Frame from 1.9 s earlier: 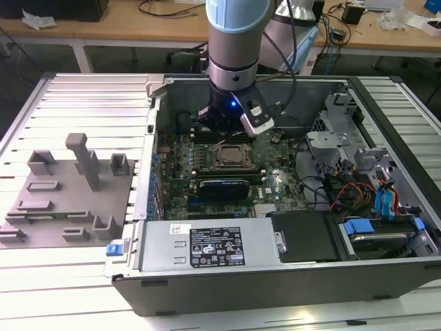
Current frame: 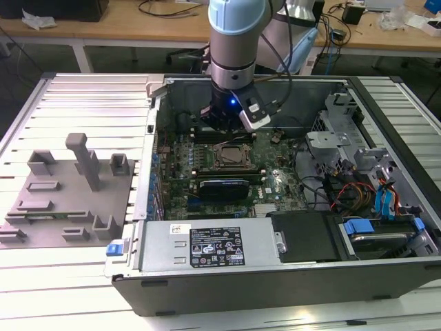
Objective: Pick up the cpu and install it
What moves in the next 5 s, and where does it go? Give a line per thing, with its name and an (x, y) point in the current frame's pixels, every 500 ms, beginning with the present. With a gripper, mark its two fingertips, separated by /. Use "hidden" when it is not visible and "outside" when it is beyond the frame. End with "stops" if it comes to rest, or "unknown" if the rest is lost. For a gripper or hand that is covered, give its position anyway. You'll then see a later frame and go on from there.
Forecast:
gripper: (229, 139)/(228, 139) (229, 140)/(229, 140) (230, 141)/(229, 141) (231, 142)/(231, 142) (236, 142)/(236, 142) (237, 142)/(237, 142) (235, 141)/(235, 141) stops

